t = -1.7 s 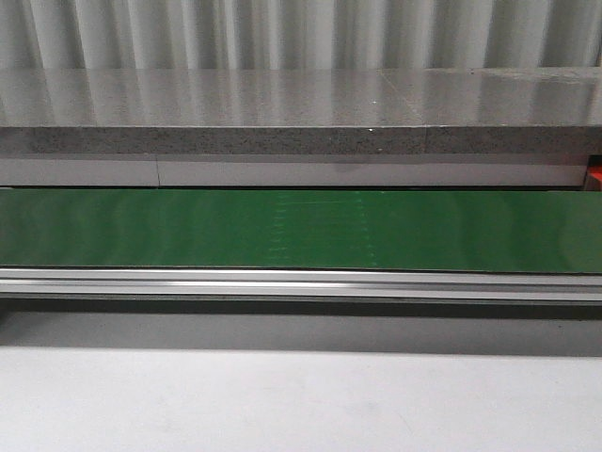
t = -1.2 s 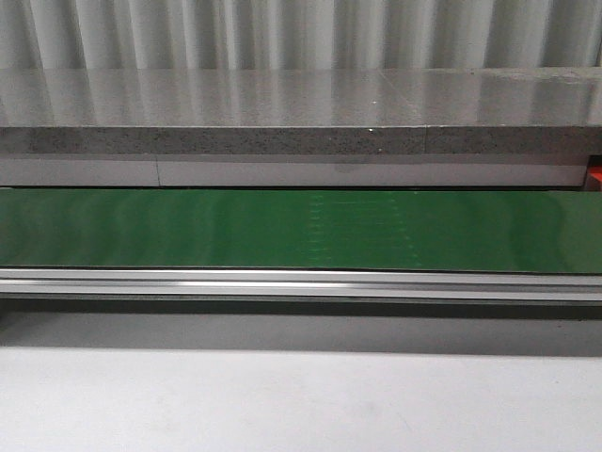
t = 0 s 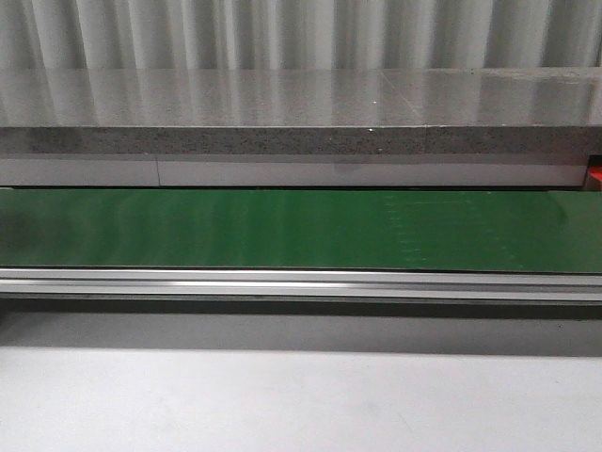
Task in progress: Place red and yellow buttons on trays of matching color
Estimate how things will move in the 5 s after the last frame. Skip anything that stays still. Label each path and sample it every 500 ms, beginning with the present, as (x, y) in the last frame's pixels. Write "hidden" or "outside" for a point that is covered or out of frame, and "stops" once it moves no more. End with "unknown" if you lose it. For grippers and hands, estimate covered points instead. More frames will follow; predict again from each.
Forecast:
yellow push button: hidden (6, 186) (32, 186) (66, 186) (101, 186) (137, 186) (175, 186) (211, 186) (247, 186) (283, 186) (312, 186)

